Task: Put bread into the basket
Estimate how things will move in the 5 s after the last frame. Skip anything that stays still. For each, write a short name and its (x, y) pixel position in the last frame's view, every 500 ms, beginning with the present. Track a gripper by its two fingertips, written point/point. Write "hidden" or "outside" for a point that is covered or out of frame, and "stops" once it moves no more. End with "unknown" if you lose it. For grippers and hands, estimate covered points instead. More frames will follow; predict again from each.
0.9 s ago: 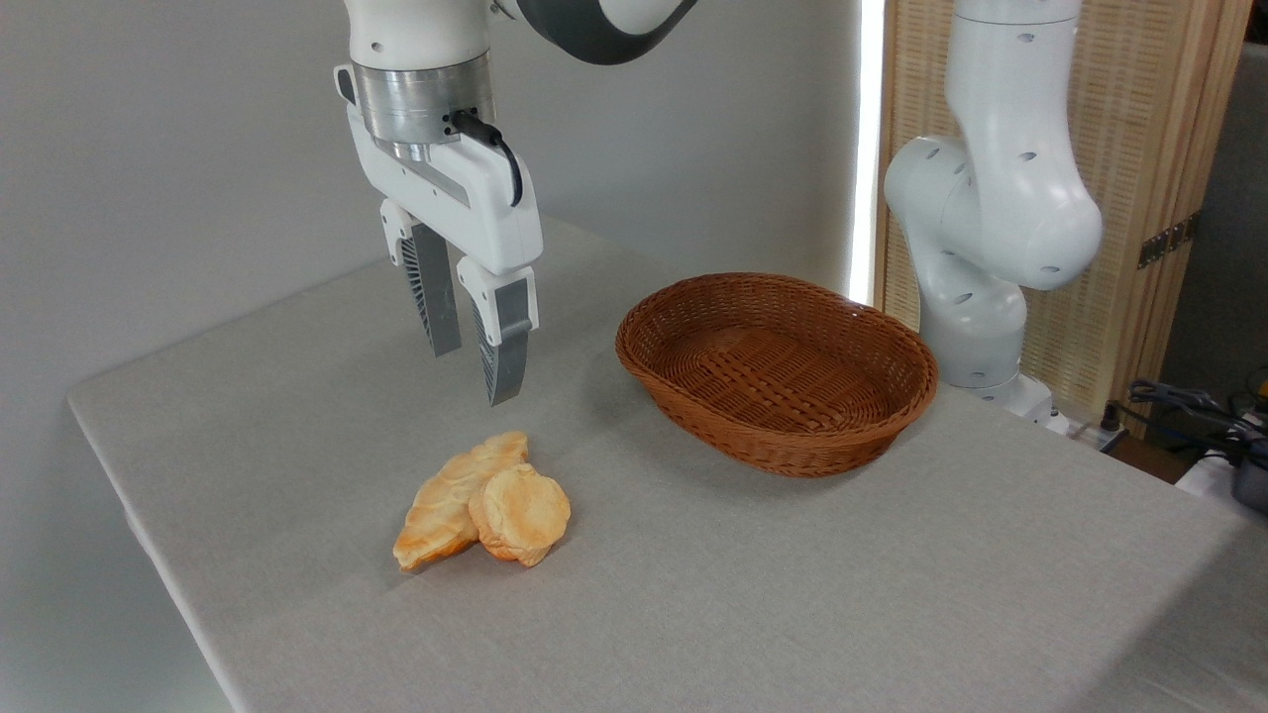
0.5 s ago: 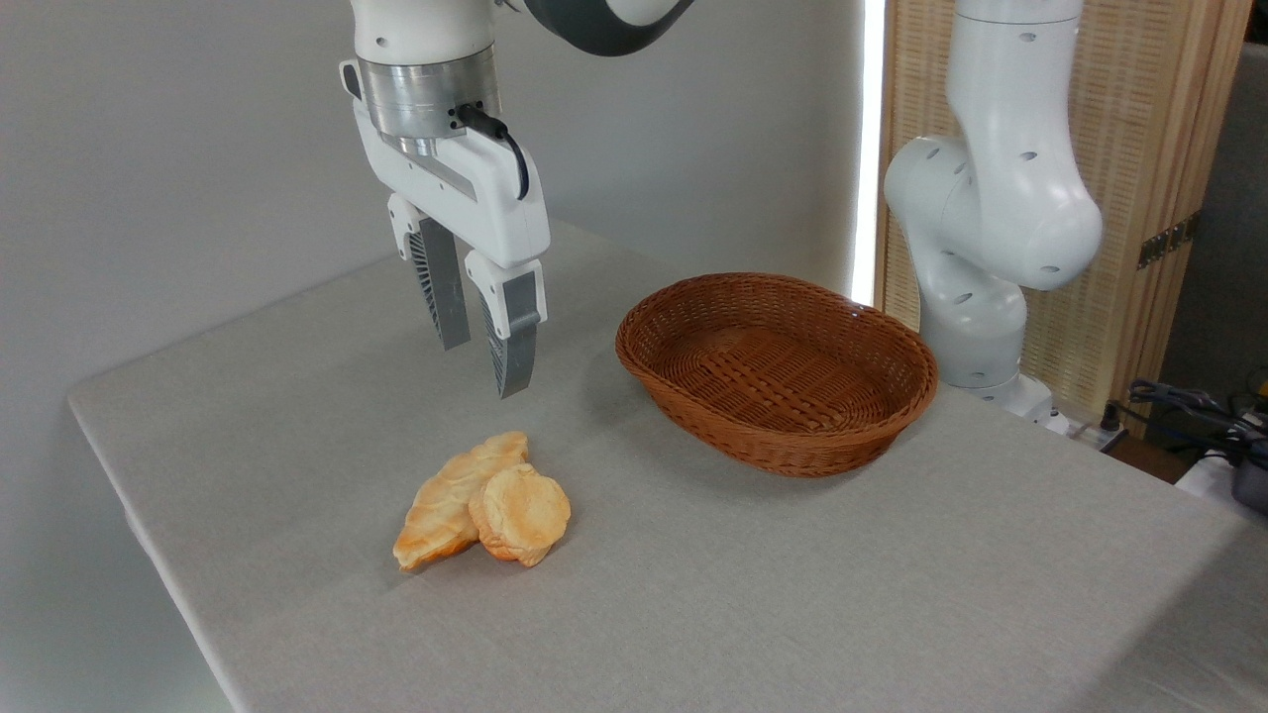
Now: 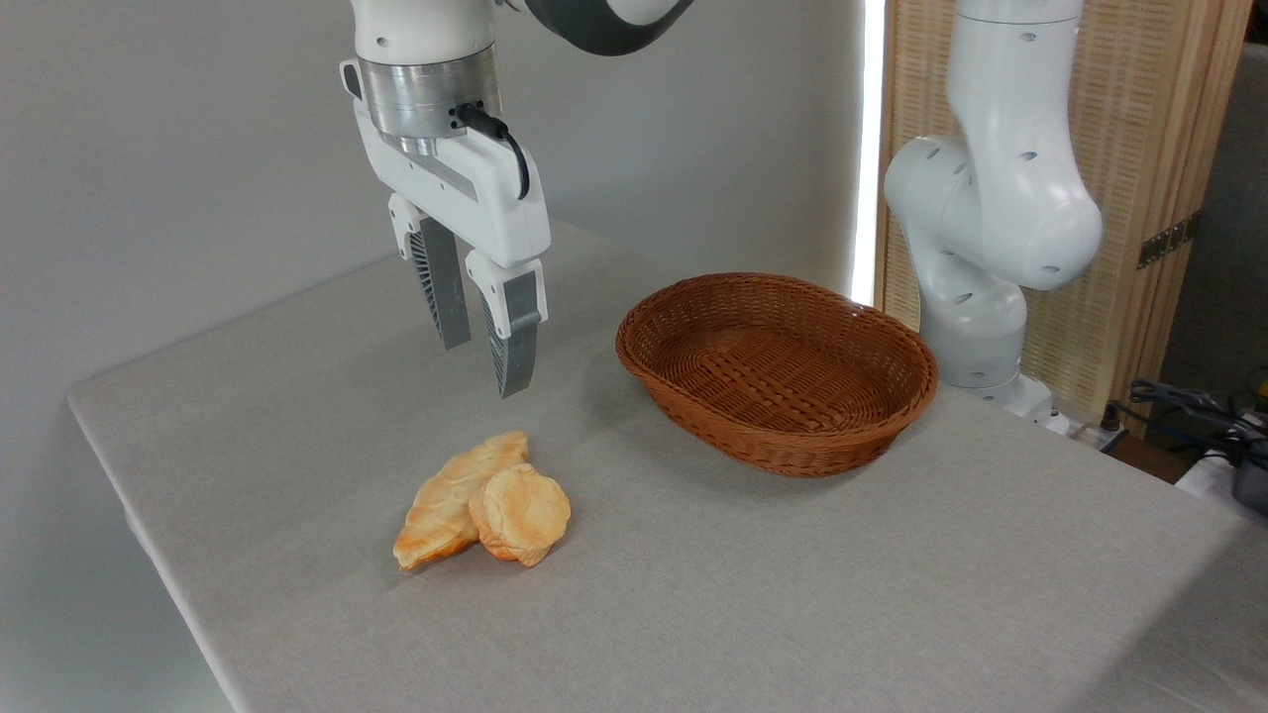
robot gripper: (456, 345)/(513, 392) (458, 345)/(515, 392) (459, 345)/(517, 392) (463, 345)/(520, 391) (465, 345)/(523, 390) (466, 345)/(523, 390) (466, 345)/(523, 390) (464, 353)/(521, 399) (462, 396)/(519, 446) (482, 440)/(539, 494) (501, 463)/(554, 517)

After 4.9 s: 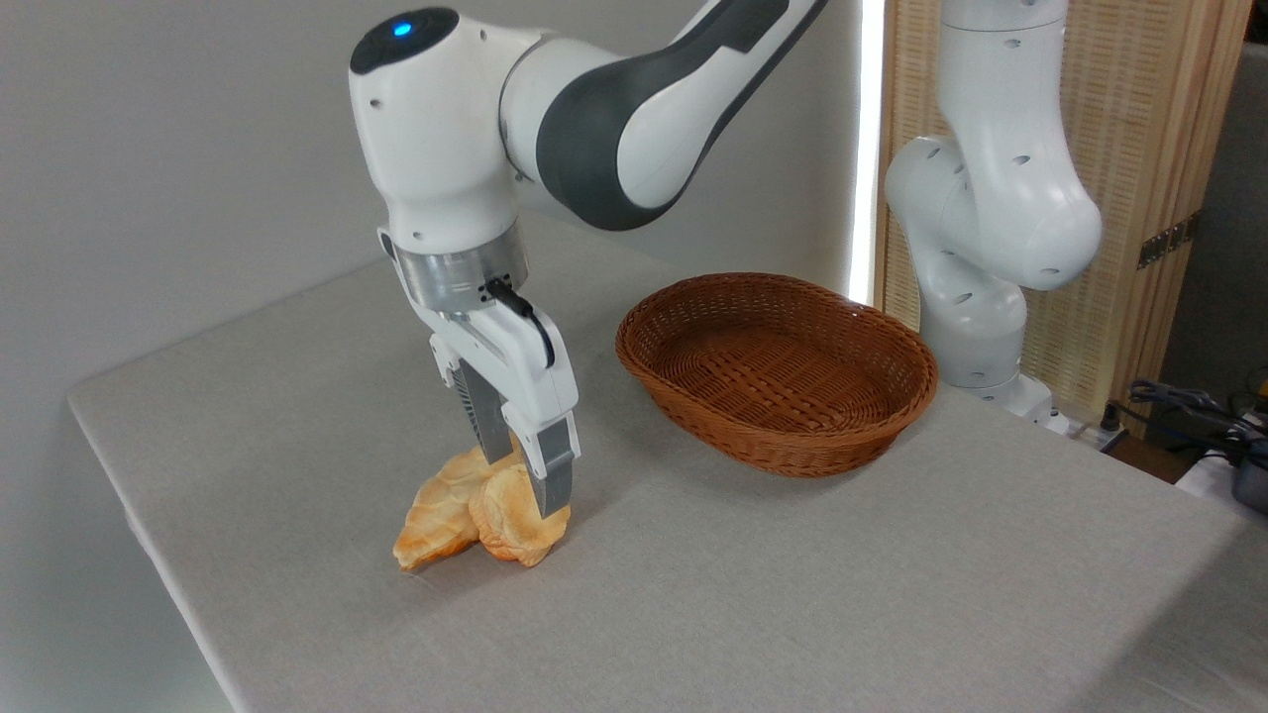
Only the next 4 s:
round bread roll: (519, 515) (518, 523) (518, 530) (516, 533) (529, 510) (596, 407) (656, 330) (687, 356) (719, 382)
robot gripper: (501, 459)/(555, 513) (499, 478)/(551, 534) (497, 496)/(547, 554) (496, 506)/(541, 560) (511, 483)/(547, 525) (578, 383)/(617, 418) (637, 305)/(680, 336) (659, 318)/(711, 354) (682, 330)/(742, 371)

